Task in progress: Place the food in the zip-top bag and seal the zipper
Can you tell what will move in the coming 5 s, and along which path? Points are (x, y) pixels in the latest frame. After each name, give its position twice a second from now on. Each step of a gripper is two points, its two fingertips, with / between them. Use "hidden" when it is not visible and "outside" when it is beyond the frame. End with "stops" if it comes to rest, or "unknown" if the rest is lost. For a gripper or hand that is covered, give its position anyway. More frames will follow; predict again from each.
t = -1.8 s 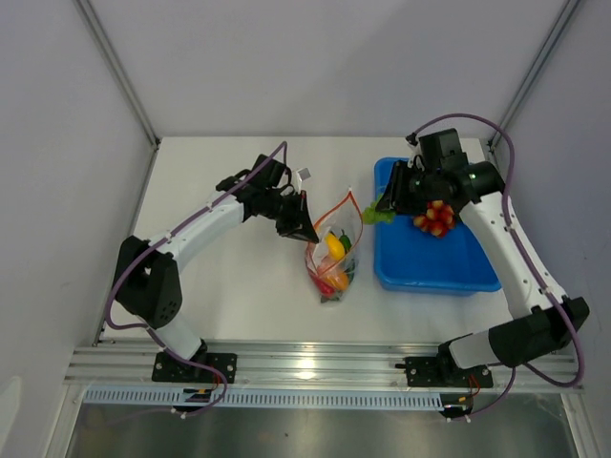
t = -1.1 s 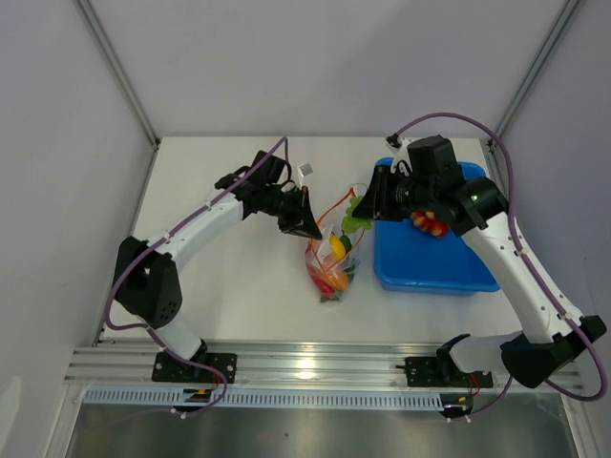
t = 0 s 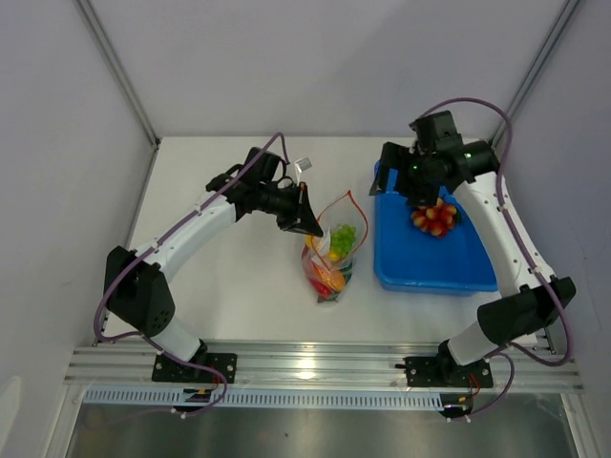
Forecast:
robot's left gripper: (322, 234)/(322, 234) (318, 230)/(318, 230) (317, 228)/(317, 228) (316, 227)/(316, 227) (313, 228)/(313, 228) (311, 228)/(311, 228) (311, 228)/(311, 228) (308, 227)/(308, 227) stops
robot's right gripper: (371, 193)/(405, 202) (399, 243)/(432, 253) (393, 260)/(424, 266) (393, 272)/(419, 277) (400, 266)/(410, 268) (403, 229)/(409, 231) (399, 249)/(427, 256) (409, 246)/(442, 256) (416, 253)/(450, 264) (428, 239)/(464, 249) (429, 231)/(463, 240)

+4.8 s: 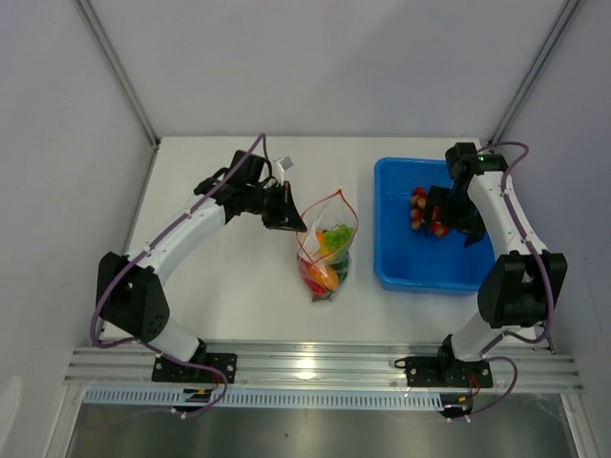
red-yellow lychee bunch with leaves: (432, 212) (434, 212) (429, 212) (422, 214) (424, 216) (421, 215) (383, 193) (355, 194) (344, 217) (347, 233) (340, 231)
robot's right gripper: (429, 236)/(465, 245) (425, 213)/(457, 222) (423, 214)/(449, 222) (427, 220)/(438, 225) (430, 212)/(442, 217) (418, 199)/(431, 203) (389, 168)/(402, 171) (353, 174)/(365, 175) (346, 201)/(358, 203) (346, 220)/(358, 221) (333, 213)/(344, 216)

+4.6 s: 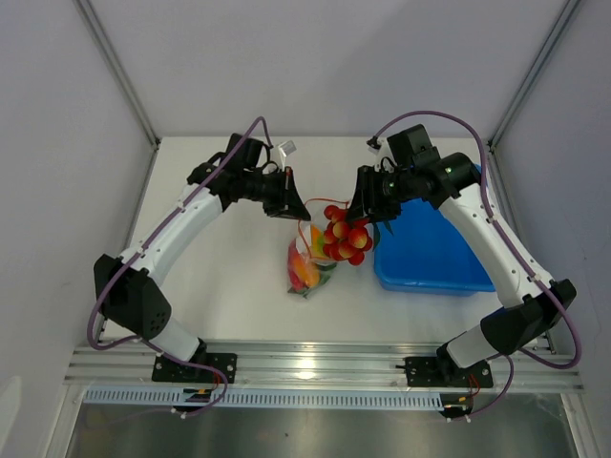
clear zip-top bag with orange zipper: (320, 244) (320, 248) (317, 253) (311, 259) (308, 261) (313, 256) (317, 252) (316, 251) (314, 252) (325, 243) (342, 233)
red-yellow lychee bunch with leaves: (348, 235) (336, 229) (332, 231) (333, 238) (335, 241) (338, 236) (340, 233) (341, 233) (339, 232) (339, 226) (341, 223)
robot's left gripper: (310, 218)/(310, 218) (311, 223)/(311, 223) (315, 224)/(315, 224) (317, 223)/(317, 223) (317, 225)/(317, 225) (318, 224)/(318, 224) (319, 216)/(319, 216) (321, 214)/(321, 214) (320, 214)/(320, 214) (317, 220)/(317, 220) (313, 232)/(313, 232)
robot's right gripper: (347, 220)/(359, 221) (327, 208)/(338, 212) (323, 222)/(335, 226) (319, 228)/(332, 229) (315, 234)/(344, 233) (344, 222)/(369, 226) (369, 248)/(378, 252) (363, 244)/(368, 247) (357, 243)/(361, 245) (358, 233)/(358, 233) (364, 219)/(364, 219)

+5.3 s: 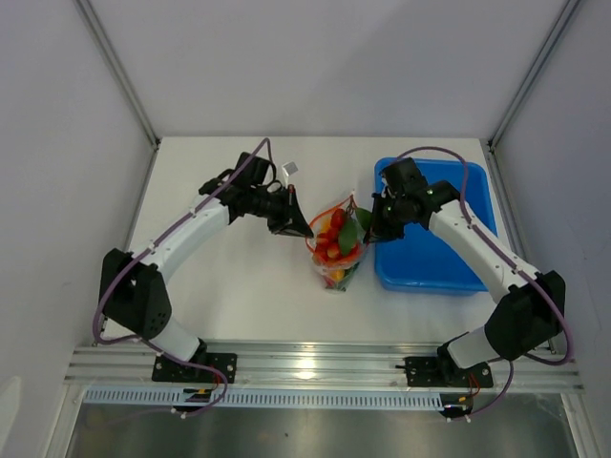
clear zip-top bag with orange zipper: (337, 242) (335, 230) (335, 218) (328, 236) (327, 235) (326, 241) (324, 245) (315, 248) (306, 252) (306, 247) (308, 245)
red-yellow lychee bunch with leaves: (340, 235) (336, 223) (333, 214) (333, 229) (328, 231) (326, 235) (323, 237) (309, 240) (296, 243) (298, 243) (301, 241)
robot's left gripper: (313, 235)/(313, 235) (312, 219)/(312, 219) (309, 203)/(309, 203) (311, 215)/(311, 215) (309, 211)/(309, 211) (304, 200)/(304, 200) (311, 221)/(311, 221) (320, 219)/(320, 219) (324, 223)/(324, 223) (274, 203)/(290, 205) (282, 223)/(289, 224)
robot's right gripper: (366, 240)/(366, 240) (361, 208)/(361, 208) (357, 184)/(357, 184) (355, 216)/(355, 216) (354, 220)/(354, 220) (345, 207)/(345, 207) (340, 222)/(340, 222) (331, 216)/(331, 216) (324, 219)/(324, 219) (324, 222)/(324, 222) (329, 220)/(329, 220)

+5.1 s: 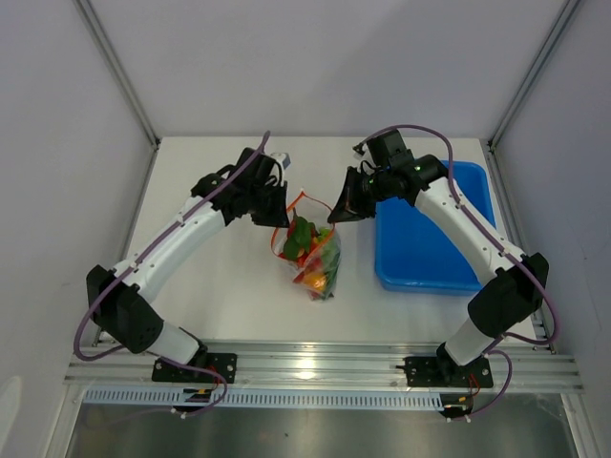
clear zip-top bag with orange zipper: (308, 245) (315, 252) (316, 257) (317, 257) (320, 254) (320, 254) (320, 256) stops
red-yellow lychee bunch with leaves: (302, 240) (309, 246) (318, 254) (324, 255) (326, 254) (326, 254) (327, 256) (329, 257) stops
robot's left gripper: (288, 225)/(288, 225) (310, 220)/(310, 220) (317, 217)/(317, 217) (321, 221)/(321, 221) (322, 220)/(322, 220) (323, 221)/(323, 221) (325, 227)/(325, 227) (325, 230)/(325, 230) stops
robot's right gripper: (329, 221)/(329, 221) (319, 229)/(319, 229) (308, 225)/(315, 229) (318, 213)/(336, 221) (345, 211)/(370, 211) (361, 225)/(380, 217) (355, 217)/(369, 204) (353, 222)/(362, 210) (351, 221)/(356, 211) (348, 218)/(349, 216) (351, 217)/(351, 217)

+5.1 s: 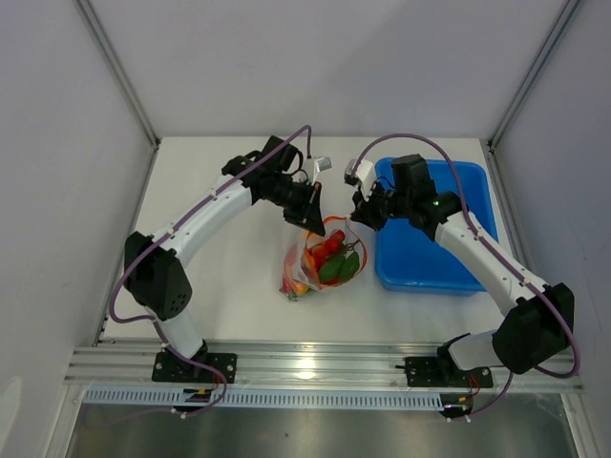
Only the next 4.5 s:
clear zip-top bag with orange zipper: (324, 259) (324, 259) (326, 259) (324, 258) (322, 258) (324, 260) (329, 275) (330, 271) (317, 260) (320, 255)
green grape bunch: hidden hidden hidden hidden hidden hidden (352, 290) (352, 286) (337, 262) (332, 262)
red-yellow lychee bunch with leaves: (334, 259) (336, 259) (337, 259) (331, 258) (324, 257) (322, 261) (324, 276) (323, 271) (309, 265) (313, 252)
robot's left gripper: (325, 234)/(325, 234) (326, 233)/(326, 233) (328, 233)/(328, 233) (328, 232)/(328, 232) (328, 232)/(328, 232) (328, 229)/(328, 229) (330, 247)/(330, 247) (329, 227)/(329, 227) (324, 219)/(324, 219) (334, 218)/(334, 218)
robot's right gripper: (351, 218)/(351, 218) (348, 210)/(376, 199) (360, 230)/(368, 232) (360, 254)/(371, 256) (363, 260)/(364, 260) (341, 255)/(341, 255) (347, 280)/(347, 280) (342, 253)/(342, 253) (341, 242)/(341, 242) (340, 248)/(340, 248)

